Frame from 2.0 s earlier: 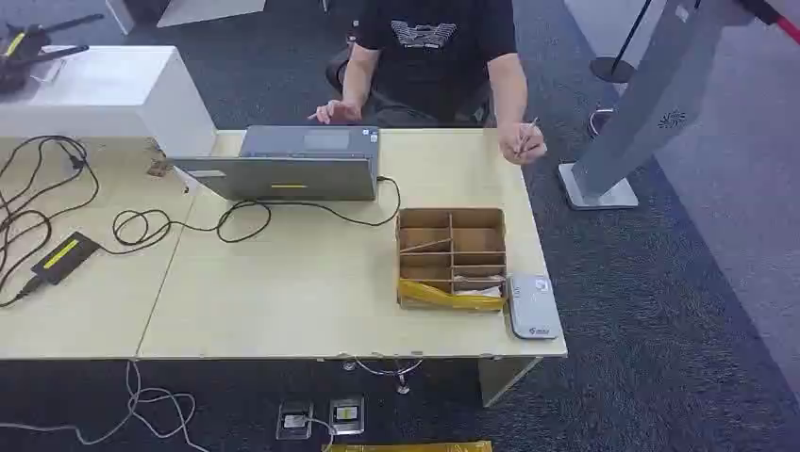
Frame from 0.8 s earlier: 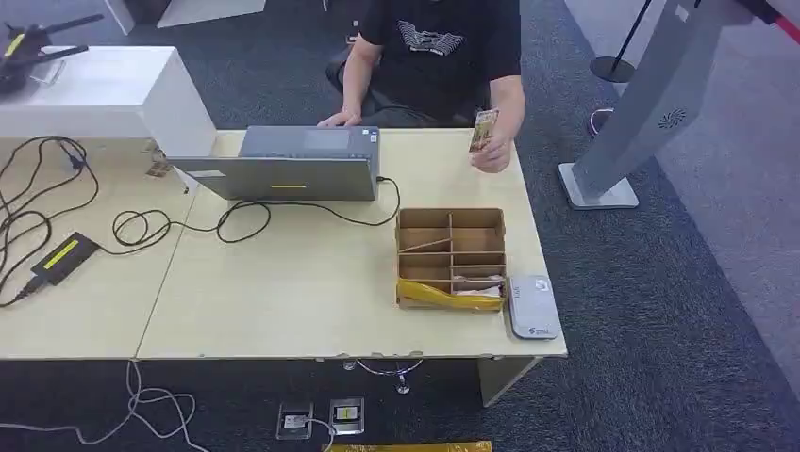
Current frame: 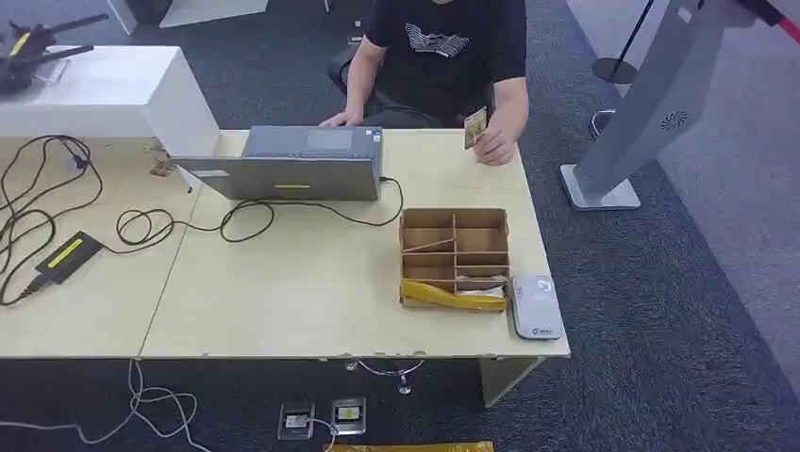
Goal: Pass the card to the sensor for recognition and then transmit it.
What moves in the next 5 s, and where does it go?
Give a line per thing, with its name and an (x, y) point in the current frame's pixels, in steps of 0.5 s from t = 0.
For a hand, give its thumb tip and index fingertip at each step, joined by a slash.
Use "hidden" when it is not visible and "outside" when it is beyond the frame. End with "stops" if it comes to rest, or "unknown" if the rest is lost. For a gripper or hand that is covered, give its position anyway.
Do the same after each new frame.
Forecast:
small orange card: (475, 129) (488, 133) (514, 144) (524, 152) (518, 151) (524, 137) (523, 151) (542, 124) (547, 120) (536, 160) (541, 153)
human hand on the right: (481, 134)/(476, 144) (490, 138)/(484, 149) (503, 148)/(506, 156) (505, 154)/(517, 158) (502, 151)/(513, 157) (505, 139)/(516, 146) (505, 149)/(516, 155) (520, 126)/(534, 132) (524, 126)/(540, 131) (517, 154)/(534, 158) (520, 147)/(539, 153)
five-fingered robot hand: outside outside outside (687, 181)/(636, 139) (564, 194)/(525, 159) (499, 251)/(506, 197) (514, 263)/(528, 203) (529, 246)/(555, 176) (515, 257)/(530, 186) (511, 254)/(528, 183) (522, 224)/(548, 146)

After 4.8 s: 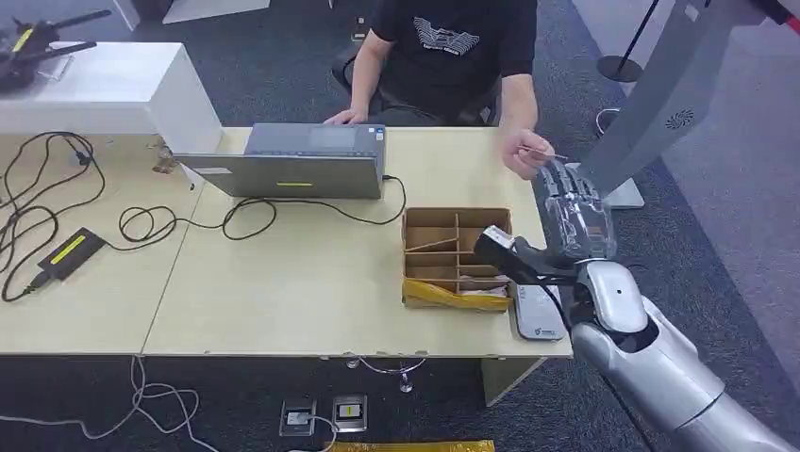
small orange card: (544, 154) (538, 153) (530, 146) (514, 146) (485, 114) (478, 119) (487, 124) (497, 129) (512, 142) (518, 169) (526, 199)
human hand on the right: (521, 149)/(539, 155) (518, 145)/(539, 151) (514, 139)/(534, 145) (505, 141)/(518, 146) (492, 109)/(485, 117) (486, 112)/(479, 121) (492, 117)/(485, 126) (499, 123)/(491, 131) (506, 134)/(508, 144) (506, 160)/(521, 166) (514, 186)/(531, 190)
five-fingered robot hand: (516, 241)/(540, 167) (528, 204)/(557, 120) (565, 147)/(602, 61) (650, 75)/(624, 44) (668, 45)/(639, 21) (592, 82)/(592, 21) (545, 126)/(554, 59) (497, 170)/(515, 96) (494, 193)/(508, 117) (498, 204)/(515, 130) (515, 210)/(531, 136)

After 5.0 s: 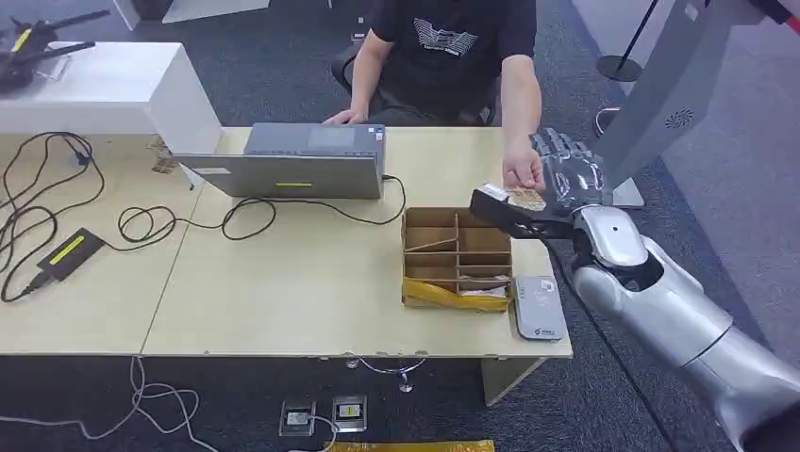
small orange card: (526, 199) (529, 199) (543, 210) (558, 221) (578, 234) (564, 257) (563, 265) (562, 272) (561, 280) (563, 271) (565, 261)
human hand on the right: (514, 186)/(531, 190) (516, 189)/(535, 192) (490, 159)/(496, 166) (464, 129)/(456, 140) (435, 147)/(429, 157) stops
five-fingered robot hand: (515, 210)/(531, 136) (521, 207)/(534, 137) (536, 222)/(548, 165) (550, 236)/(561, 192) (569, 250)/(584, 212) (558, 273)/(572, 237) (556, 279)/(570, 246) (555, 284)/(568, 254) (554, 290)/(565, 262) (557, 281)/(567, 255) (560, 272)/(570, 247)

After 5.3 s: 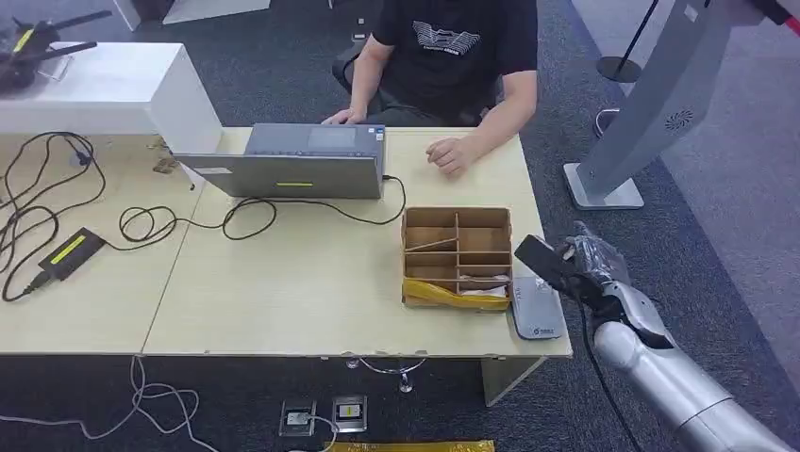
small orange card: (566, 256) (541, 230) (528, 212) (531, 204) (536, 196) (545, 172) (506, 150) (448, 148) (439, 166) stops
human hand on the right: (434, 149)/(428, 157) (464, 149)/(472, 167) (486, 157)/(502, 179) (494, 175)/(511, 192) (504, 190)/(521, 203) (522, 170)/(532, 184) (495, 140)/(499, 156) (454, 143)/(455, 154) (447, 164)/(445, 176) (443, 164)/(444, 176) (439, 164)/(444, 177)
five-fingered robot hand: (561, 267)/(571, 242) (536, 243)/(544, 214) (523, 226)/(530, 194) (527, 219)/(535, 186) (531, 211)/(541, 177) (539, 187)/(554, 150) (511, 192)/(519, 142) (511, 215)/(529, 145) (524, 228)/(542, 156) (536, 245)/(554, 168) (547, 276)/(564, 196)

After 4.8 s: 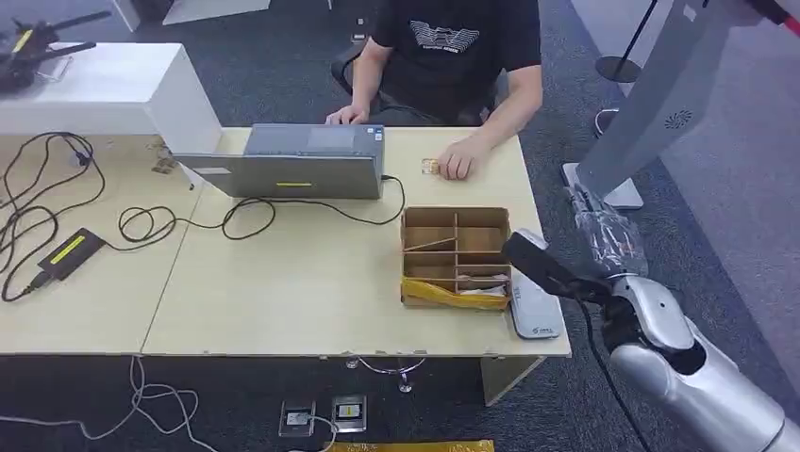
five-fingered robot hand: (548, 267)/(566, 189) (545, 290)/(561, 207) (501, 307)/(519, 242) (490, 311)/(503, 244) (479, 314)/(487, 246) (468, 317)/(471, 248) (465, 307)/(471, 242) (464, 306)/(470, 240) (465, 306)/(471, 240) (475, 301)/(472, 231) (478, 303)/(474, 235)

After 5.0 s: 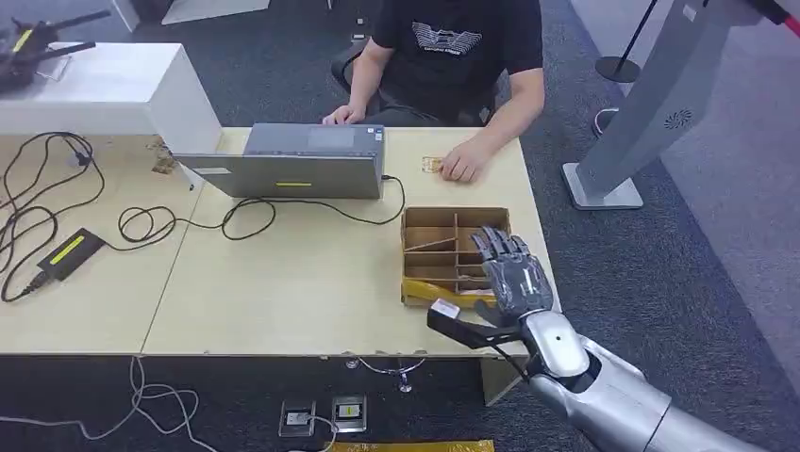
five-fingered robot hand: (478, 303)/(474, 235) (474, 305)/(472, 240) (471, 307)/(470, 246) (474, 298)/(465, 272) (473, 305)/(467, 275) (473, 309)/(470, 263) (474, 312)/(472, 249) (475, 305)/(474, 239) (480, 299)/(480, 243) (482, 291)/(484, 258) (484, 291)/(486, 262)

